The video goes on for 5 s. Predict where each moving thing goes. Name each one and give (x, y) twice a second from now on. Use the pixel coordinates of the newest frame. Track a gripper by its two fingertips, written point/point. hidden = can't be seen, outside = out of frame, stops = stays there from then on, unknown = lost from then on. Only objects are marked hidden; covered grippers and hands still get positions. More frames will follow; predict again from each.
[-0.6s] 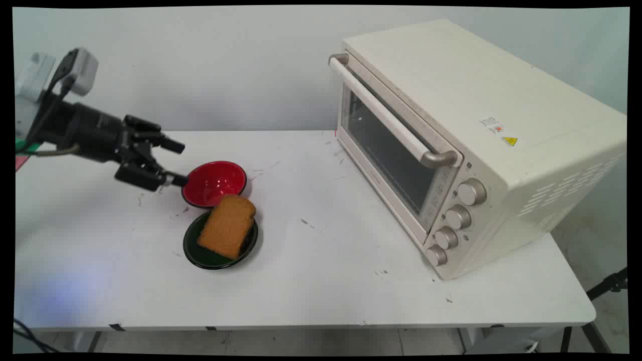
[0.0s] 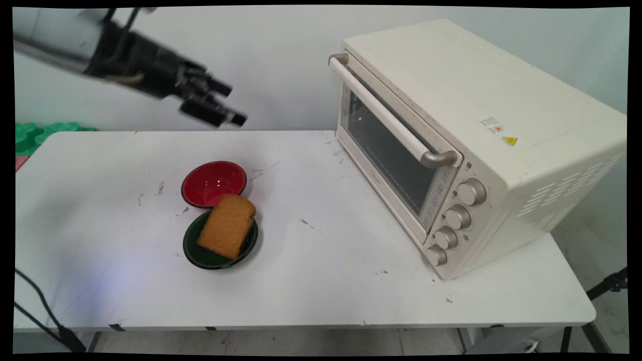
cream oven door with glass window: (389, 143) (389, 143) (389, 143) (389, 143) (389, 143) (389, 143) (384, 145) (371, 152) (356, 161) (349, 167) (342, 175)
black robot gripper: (230, 91)/(245, 120) (295, 79)/(308, 100) (361, 67)/(372, 79) (382, 83)/(388, 89) (382, 89)/(387, 93) (380, 93)/(384, 97) (372, 101)/(376, 105) (347, 115)/(351, 119) (319, 129)/(321, 134) (309, 143)/(310, 148) (300, 158)/(299, 163)

